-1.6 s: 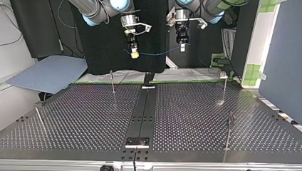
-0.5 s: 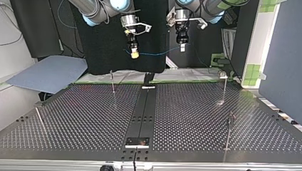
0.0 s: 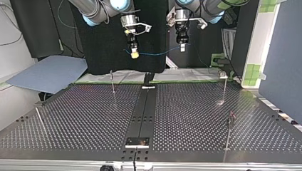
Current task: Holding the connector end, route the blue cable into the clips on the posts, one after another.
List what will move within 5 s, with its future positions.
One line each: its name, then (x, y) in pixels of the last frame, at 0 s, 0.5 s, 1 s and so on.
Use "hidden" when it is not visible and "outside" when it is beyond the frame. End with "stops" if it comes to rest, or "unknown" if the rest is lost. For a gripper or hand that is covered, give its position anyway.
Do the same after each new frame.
blue cable: (170, 50) (170, 50) (170, 50) (170, 50) (170, 50) (170, 50) (170, 50) (170, 50) (170, 50) (170, 48) (170, 44)
robot's left gripper: (182, 49) (182, 49) (182, 49) (182, 49) (182, 49) (182, 49) (182, 49) (182, 49) (182, 49) (181, 45) (179, 42)
robot's right gripper: (135, 54) (135, 54) (135, 54) (135, 54) (135, 54) (135, 54) (135, 54) (135, 54) (135, 54) (137, 51) (137, 46)

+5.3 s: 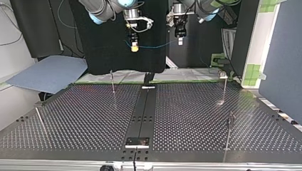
blue cable: (169, 43) (170, 46) (176, 52) (181, 61) (188, 69) (195, 76) (201, 85) (207, 94) (211, 98) (214, 100) (220, 104)
robot's left gripper: (180, 43) (183, 43) (191, 45) (193, 56) (204, 69) (215, 75) (223, 86) (230, 94) (233, 98) (237, 102) (249, 107)
robot's right gripper: (135, 47) (135, 58) (141, 66) (151, 68) (155, 74) (159, 80) (168, 86) (168, 100) (170, 101) (173, 104) (173, 108)

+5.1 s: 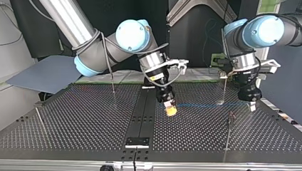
blue cable: (221, 105) (223, 110) (222, 111) (223, 111) (221, 111) (221, 112) (220, 115) (218, 119) stops
robot's left gripper: (252, 108) (256, 117) (247, 118) (248, 118) (247, 118) (245, 123) (249, 127) (246, 127) (245, 131) (249, 134) (251, 135)
robot's right gripper: (172, 108) (171, 107) (173, 108) (175, 107) (172, 108) (172, 111) (171, 112) (163, 118) (159, 123) (162, 124) (162, 123)

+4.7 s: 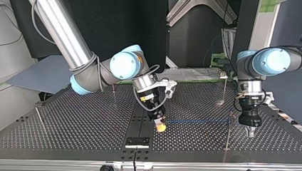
robot's left gripper: (250, 134) (252, 134) (249, 129) (249, 116) (231, 100) (226, 92) (224, 89) (233, 103) stops

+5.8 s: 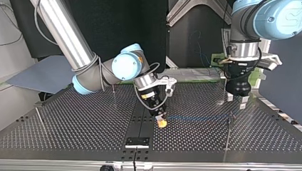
robot's left gripper: (236, 102) (235, 103) (221, 101) (225, 106) (219, 113) (212, 112) (212, 115) (213, 122) (210, 126) stops

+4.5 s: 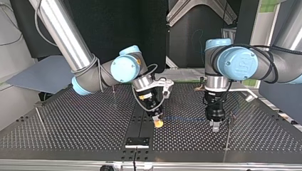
blue cable: (216, 120) (216, 122) (216, 117) (216, 113) (215, 112) (213, 110) (212, 108) (211, 106) (210, 105) (206, 103) (202, 101)
robot's left gripper: (213, 126) (212, 126) (202, 120) (189, 107) (182, 99) (169, 92) (162, 81) (159, 75) (156, 68) (151, 66) (147, 57)
robot's right gripper: (160, 120) (161, 119) (157, 113) (150, 104) (147, 95) (145, 87) (141, 82) (136, 78) (131, 72) (127, 67) (122, 58)

